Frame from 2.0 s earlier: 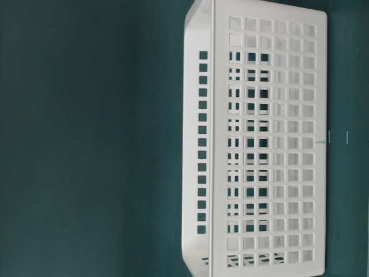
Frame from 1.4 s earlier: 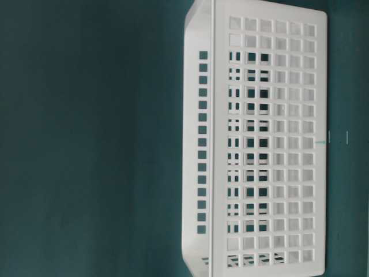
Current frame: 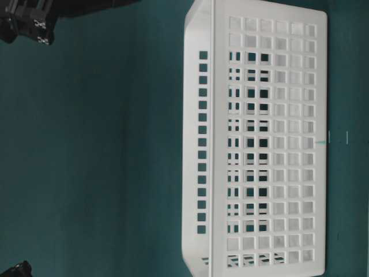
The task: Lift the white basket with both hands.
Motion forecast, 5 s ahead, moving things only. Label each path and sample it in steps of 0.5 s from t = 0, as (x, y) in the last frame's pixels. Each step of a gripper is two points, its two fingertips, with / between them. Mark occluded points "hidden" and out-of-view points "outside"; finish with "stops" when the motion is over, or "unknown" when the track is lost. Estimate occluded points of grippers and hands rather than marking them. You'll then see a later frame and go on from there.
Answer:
white plastic basket: (254, 138) (254, 138) (254, 138) (254, 138) (254, 139) (254, 140) (248, 140) (221, 141) (222, 137) (244, 140) (274, 141)
left gripper: outside (146, 265)/(145, 261) (189, 260)/(187, 257) (228, 245)/(225, 242) (245, 246)/(238, 241) (255, 262)/(240, 254) (248, 263)/(233, 255) (212, 266)/(197, 259) (214, 268)/(199, 261) (226, 276)/(210, 276) (256, 276)/(237, 276)
right gripper: (142, 0)/(140, 0) (168, 28)/(167, 30) (200, 46)/(199, 48) (228, 51)/(226, 53) (243, 40)/(236, 44) (252, 23)/(239, 29) (247, 22)/(234, 28) (218, 17)/(204, 25) (219, 7)/(203, 18) (230, 1)/(215, 9) (256, 0)/(236, 0)

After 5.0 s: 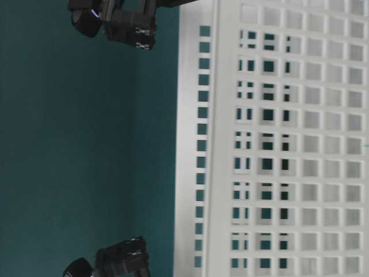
white plastic basket: (274, 141) (281, 141) (287, 141) (292, 141) stops
left gripper: (257, 276)/(238, 276) (274, 276)/(255, 276) (291, 276)/(272, 276) (306, 276)/(287, 276) (306, 275)/(296, 271) outside outside outside outside outside outside
right gripper: (257, 0)/(236, 0) (269, 0)/(248, 0) (281, 0)/(260, 0) (292, 0)/(272, 0) (295, 0)/(284, 0) (241, 1)/(235, 2) (170, 2)/(167, 4) outside outside outside outside

